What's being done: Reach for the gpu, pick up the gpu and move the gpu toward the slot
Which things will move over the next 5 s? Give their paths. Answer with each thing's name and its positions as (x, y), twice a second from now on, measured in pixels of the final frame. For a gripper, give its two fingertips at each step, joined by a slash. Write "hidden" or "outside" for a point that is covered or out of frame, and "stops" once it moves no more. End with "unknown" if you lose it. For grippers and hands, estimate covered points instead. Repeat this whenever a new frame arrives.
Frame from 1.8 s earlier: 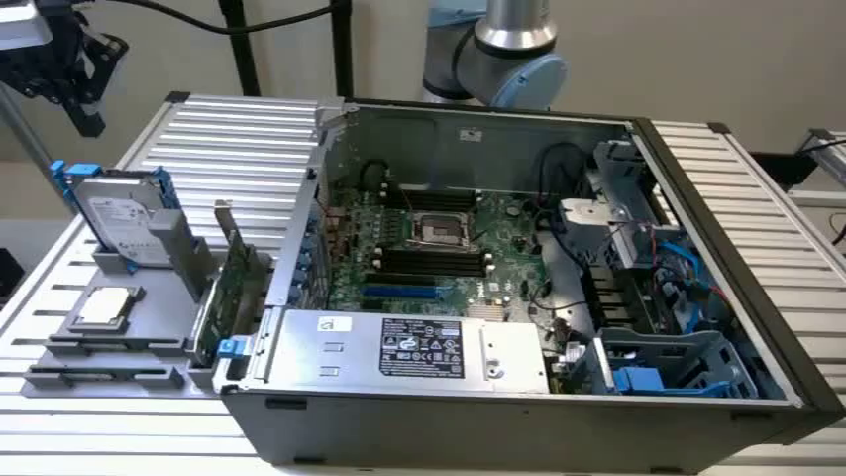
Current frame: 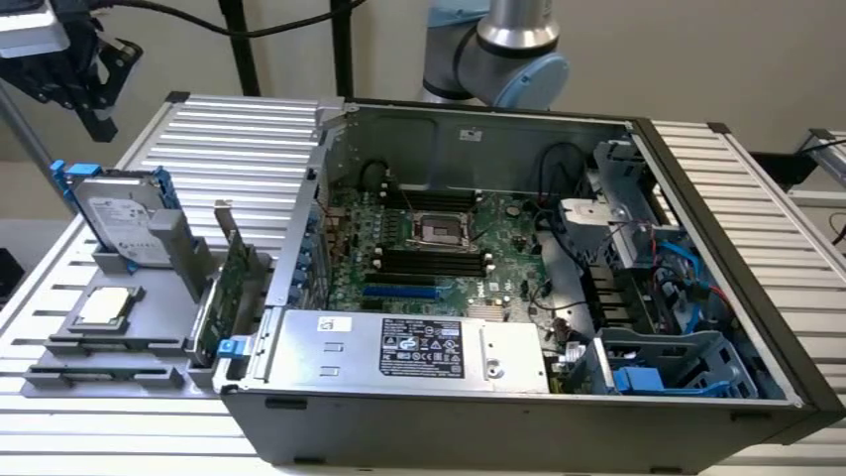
black two-finger gripper: (99, 140)/(111, 138) (111, 151)/(123, 148) (124, 162)/(136, 159) (135, 174)/(147, 171) (140, 190)/(152, 187) (152, 205)/(164, 202) (164, 218)/(175, 215) (168, 223)/(180, 221) (173, 229)/(184, 226) (177, 234)/(189, 231) (172, 233)/(193, 231)

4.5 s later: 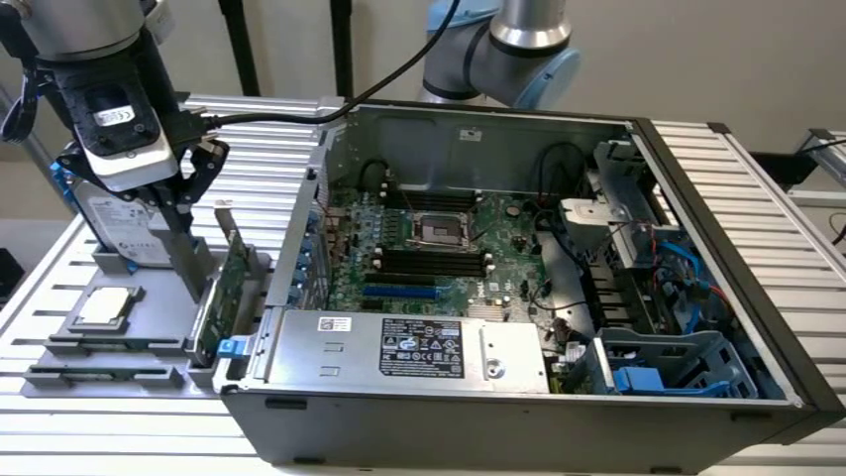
black two-finger gripper: (177, 234)/(189, 231) (172, 233)/(193, 231) (168, 232)/(196, 231) (163, 231)/(200, 230) (163, 234)/(202, 234) (167, 241)/(205, 241) (169, 247)/(208, 248) (172, 254)/(210, 255) (175, 260)/(213, 262) (178, 266)/(215, 268) (180, 273)/(217, 274)

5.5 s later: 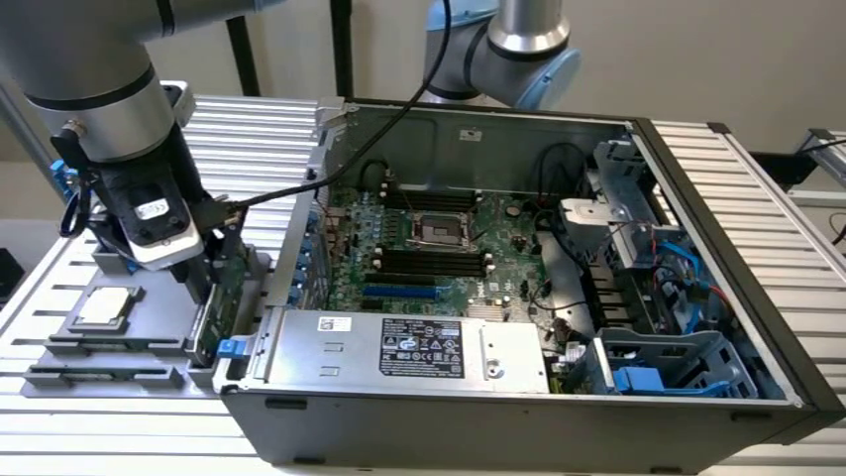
black two-finger gripper: (182, 280)/(219, 282) (186, 286)/(222, 287) (189, 292)/(225, 292) (192, 298)/(228, 298) (195, 300)/(228, 299) (197, 301)/(226, 300) (199, 302)/(225, 301) (201, 303)/(224, 301) stops

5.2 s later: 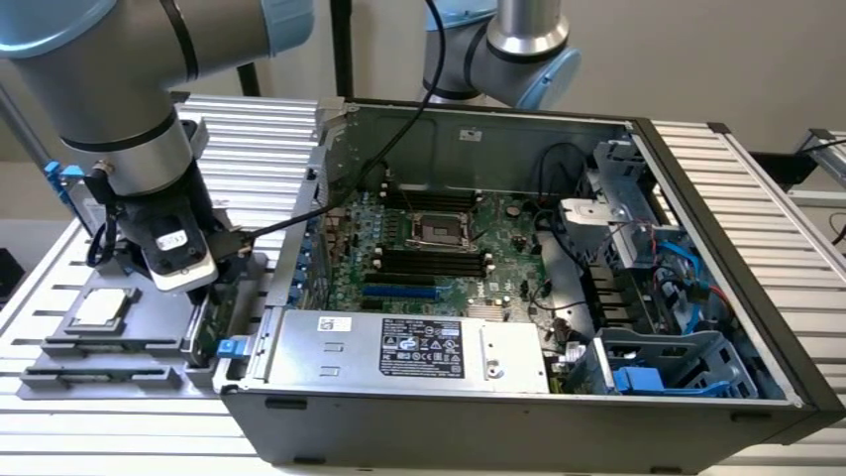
green graphics card: (218, 296) (217, 296) (215, 292) (210, 285) (204, 273) (198, 262) (195, 250) (196, 236) (204, 222) (215, 209) (234, 199)
black two-finger gripper: (206, 303)/(221, 301) (205, 303)/(220, 301) (201, 298)/(216, 298) (196, 290)/(211, 290) (189, 279)/(205, 278) (183, 264)/(199, 264) (179, 250)/(196, 249) (180, 233)/(200, 232) (187, 215)/(208, 214) (198, 196)/(221, 195) (218, 183)/(242, 182)

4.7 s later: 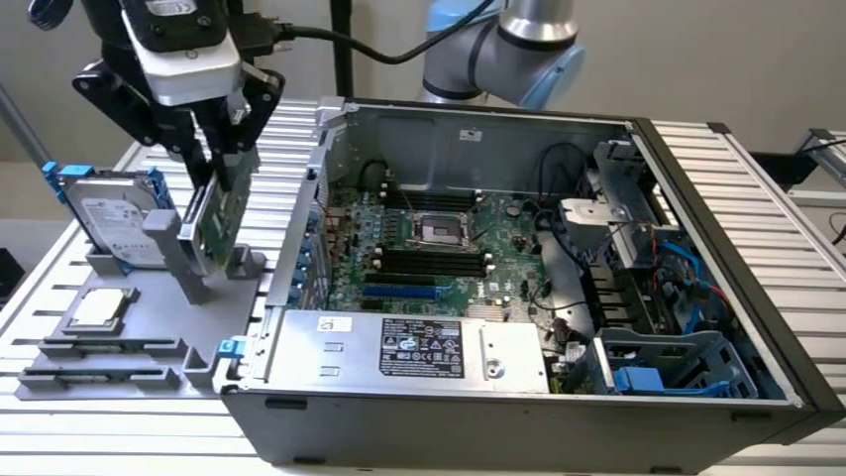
green graphics card: (219, 204) (243, 196) (266, 188) (292, 186) (319, 187) (347, 188) (378, 194) (402, 198) (420, 202) (434, 205) (448, 206)
black two-finger gripper: (202, 189)/(226, 188) (228, 178)/(252, 178) (254, 167)/(279, 167) (282, 166)/(307, 166) (310, 167)/(335, 168) (338, 169)/(363, 170) (368, 175)/(393, 176) (390, 179)/(415, 181) (408, 185)/(432, 186) (422, 190)/(446, 192) (436, 191)/(460, 193)

